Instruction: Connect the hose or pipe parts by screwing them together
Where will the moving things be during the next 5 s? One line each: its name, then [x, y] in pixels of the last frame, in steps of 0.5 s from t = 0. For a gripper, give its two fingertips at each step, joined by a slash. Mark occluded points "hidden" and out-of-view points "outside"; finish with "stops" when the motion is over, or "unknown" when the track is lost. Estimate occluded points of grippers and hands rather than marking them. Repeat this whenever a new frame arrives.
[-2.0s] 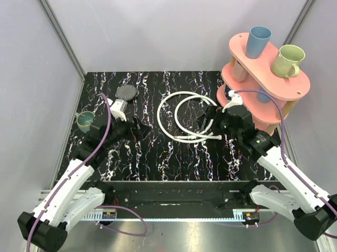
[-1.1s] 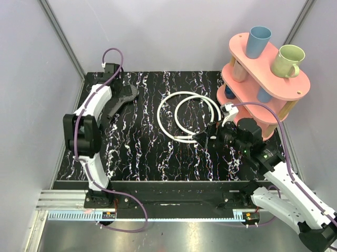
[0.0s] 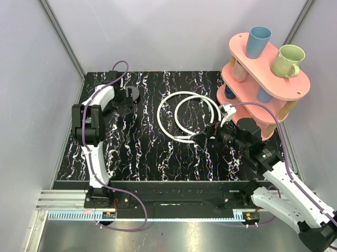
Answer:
grey shower head: [125, 98] [124, 97] [123, 96] [124, 96] [134, 100] [139, 102] [138, 102] [138, 103] [140, 104] [142, 106] [144, 107]
left gripper: [132, 103]/[120, 105] [127, 90]/[114, 92] [123, 81]/[112, 84] [127, 88]/[116, 92] [137, 99]/[126, 103] [142, 100]/[131, 103] [143, 86]/[131, 88] [139, 100]/[128, 99] [141, 106]/[131, 106] [142, 107]/[135, 110] [143, 108]/[140, 114]
right gripper: [191, 137]/[204, 149] [188, 135]/[201, 148] [188, 133]/[201, 146] [192, 129]/[203, 143] [195, 130]/[205, 143] [196, 132]/[205, 145] [194, 136]/[205, 148] [193, 136]/[204, 148] [190, 132]/[201, 143] [188, 126]/[197, 136] [185, 119]/[194, 129]

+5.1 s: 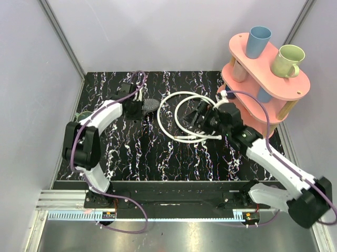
grey shower head: [144, 108] [157, 118] [158, 121] [160, 123] [160, 122] [160, 119] [157, 109] [156, 104] [154, 108] stops
left gripper: [144, 109]/[141, 115] [153, 117]/[151, 123] [153, 121]/[152, 127] [154, 123]/[153, 129] [155, 122]/[154, 130] [157, 125]/[152, 136] [157, 125]/[147, 131] [159, 121]/[151, 126] [161, 121]/[158, 126] [162, 122]/[159, 126] [163, 123]/[160, 127]
right gripper: [184, 118]/[193, 127] [175, 109]/[181, 118] [174, 112]/[175, 126] [173, 115]/[175, 127] [170, 118]/[173, 125] [164, 113]/[168, 118] [162, 100]/[166, 104] [161, 94]/[165, 97] [158, 97]/[163, 101] stops

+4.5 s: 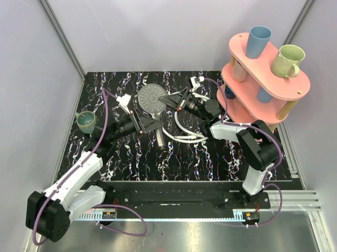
grey shower head: [154, 109] [155, 109] [154, 110] [146, 109] [134, 106] [129, 106] [131, 111] stops
left gripper: [162, 122]/[159, 127] [163, 123]/[160, 127] [165, 123]/[161, 128] [156, 122]/[152, 126] [144, 119]/[139, 123] [137, 119]/[133, 123] [137, 124]/[133, 128] stops
right gripper: [158, 98]/[163, 102] [159, 99]/[163, 102] [159, 100]/[163, 103] [164, 107]/[170, 113] [172, 113]/[180, 121] [181, 117]/[187, 126] [182, 128]/[189, 136] [183, 130]/[190, 137] [186, 133]/[192, 140] [187, 135]/[192, 141] [184, 134]/[187, 140]

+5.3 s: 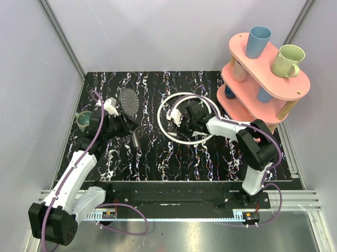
grey shower head: [131, 112] [129, 114] [127, 117] [127, 121] [126, 121] [126, 119] [126, 118] [126, 119] [128, 109] [129, 97] [130, 92]
white coiled hose: [189, 118] [187, 118] [185, 119] [184, 120] [184, 121] [184, 121] [184, 121] [184, 121] [183, 122] [183, 122] [181, 123]
left gripper: [138, 124]/[134, 129] [137, 126]/[132, 131] [136, 129]/[130, 133] [135, 132]/[129, 136] [134, 132]/[128, 136] [135, 130]/[129, 134] [135, 130]/[129, 134] [136, 130]/[129, 134] [139, 120]/[133, 125] [143, 108]/[137, 114] [145, 102]/[140, 109]
right gripper: [179, 133]/[182, 139] [169, 132]/[171, 138] [166, 137]/[167, 143] [166, 144]/[167, 150] [163, 145]/[165, 152] [165, 145]/[167, 152] [165, 144]/[166, 151] [161, 143]/[162, 149] [160, 135]/[160, 141] [159, 126]/[158, 131] [157, 123]/[155, 127]

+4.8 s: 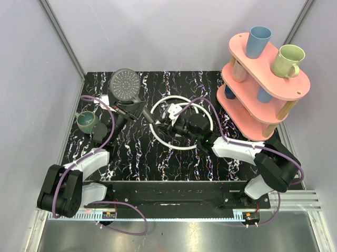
grey shower head: [130, 92] [131, 92] [128, 95] [128, 96] [128, 98] [133, 96] [138, 93] [143, 90] [145, 88] [142, 91] [140, 97]
white coiled hose: [182, 123] [179, 124] [179, 124] [178, 125] [177, 126] stops
left gripper: [144, 102]/[140, 109] [145, 102]/[141, 109] [144, 104]/[139, 112] [145, 106]/[140, 112] [146, 107]/[141, 113] [151, 105]/[145, 111] [155, 103]/[150, 109] [159, 101]/[154, 107] [161, 99]/[156, 105] [158, 100]/[153, 107] [156, 105]/[151, 112]
right gripper: [158, 122]/[156, 127] [156, 124]/[154, 128] [155, 125]/[153, 130] [157, 126]/[155, 130] [158, 126]/[156, 131] [161, 124]/[159, 129] [164, 123]/[163, 128] [167, 121]/[165, 126] [168, 120]/[166, 125] [167, 121]/[166, 126] [166, 125]/[165, 130]

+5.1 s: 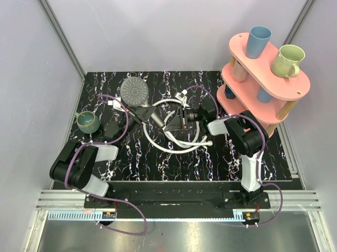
grey shower head: [140, 99] [147, 116] [135, 114] [122, 109] [114, 109] [115, 115] [115, 118] [115, 120] [115, 120] [112, 122] [106, 121]
left gripper: [155, 107]/[150, 113] [158, 126]/[153, 132] [148, 123]/[143, 129] [135, 118]/[131, 126] [127, 120]/[123, 128] [126, 125]/[122, 131] [126, 128]/[121, 133] [126, 129]/[122, 134] [126, 129]/[122, 134] [125, 131]/[121, 135] [122, 129]/[118, 134]
right gripper: [166, 126]/[164, 131] [168, 118]/[167, 122] [166, 119]/[166, 127] [153, 137]/[162, 143] [171, 151]/[175, 157] [174, 151]/[177, 159] [175, 152]/[178, 160] [174, 152]/[177, 159] [174, 152]/[176, 159] [172, 152]/[174, 159] [170, 152]/[173, 159]

